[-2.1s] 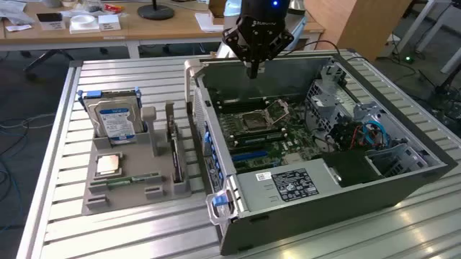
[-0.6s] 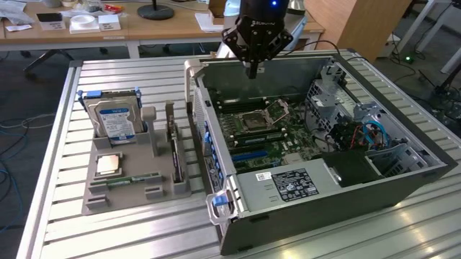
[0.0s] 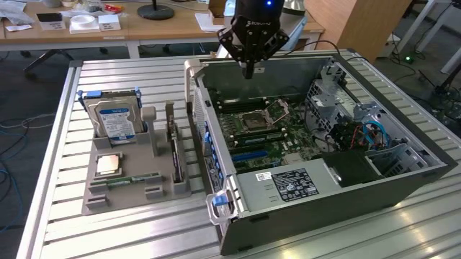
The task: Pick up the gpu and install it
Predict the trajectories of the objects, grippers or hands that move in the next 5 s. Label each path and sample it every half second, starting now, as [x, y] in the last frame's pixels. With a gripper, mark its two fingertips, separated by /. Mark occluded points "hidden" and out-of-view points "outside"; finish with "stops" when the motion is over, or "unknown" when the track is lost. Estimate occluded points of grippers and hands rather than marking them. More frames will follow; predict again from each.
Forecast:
gripper: [205, 77]/[205, 77] [200, 78]/[200, 78] [195, 79]/[195, 79] [189, 80]/[189, 80] [184, 81]/[183, 81] [177, 82]/[177, 82] [172, 83]/[171, 83] [166, 84]/[165, 84] [159, 85]/[159, 85] [152, 86]/[152, 86] [145, 88]/[145, 88]

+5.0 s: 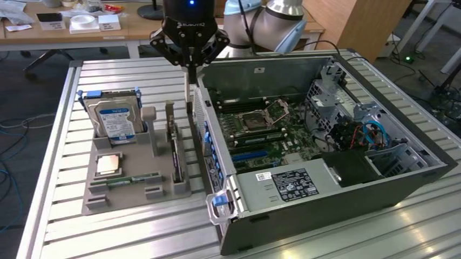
gripper: [145, 88]/[145, 88] [138, 89]/[138, 89] [132, 90]/[131, 90] [125, 91]/[125, 91] [121, 92]/[121, 92] stops

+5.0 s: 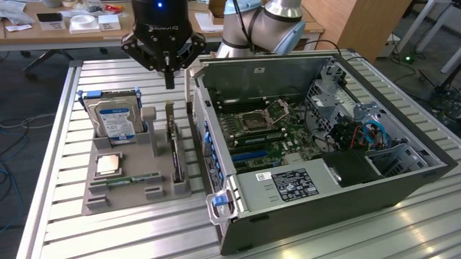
gripper: [120, 95]/[120, 95] [121, 101]/[121, 101] [122, 105]/[122, 105] [122, 105]/[122, 105] [123, 107]/[122, 107] [123, 109]/[123, 109] stops

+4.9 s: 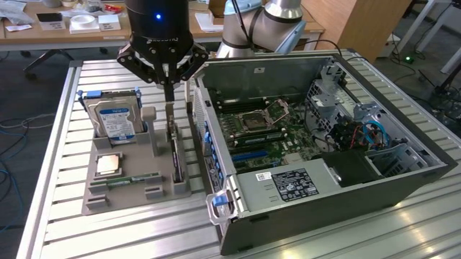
gripper: [120, 111]/[120, 111] [120, 111]/[120, 111] [121, 111]/[120, 111] [127, 110]/[114, 112] [129, 109]/[111, 112] [129, 110]/[112, 113] [130, 114]/[113, 117] [131, 118]/[114, 121] [132, 121]/[115, 124] [133, 125]/[117, 128] [134, 128]/[118, 131]

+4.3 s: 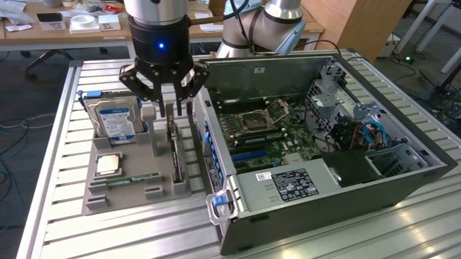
gripper: [133, 123]/[116, 126] [133, 127]/[117, 130] [134, 130]/[118, 133] [135, 133]/[120, 136] [136, 136]/[121, 139] [136, 137]/[121, 140] [136, 137]/[121, 140] [138, 137]/[119, 141] [139, 140]/[120, 144] [140, 143]/[121, 146] [140, 146]/[122, 149]

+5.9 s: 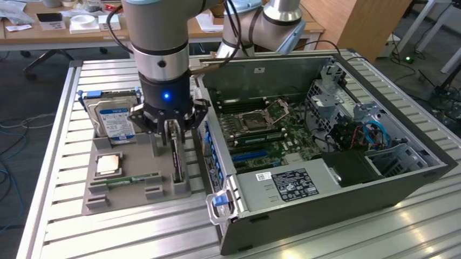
gripper: [141, 150]/[123, 153] [142, 151]/[124, 155] [142, 152]/[124, 155] [143, 154]/[125, 158] [143, 156]/[126, 160] stops

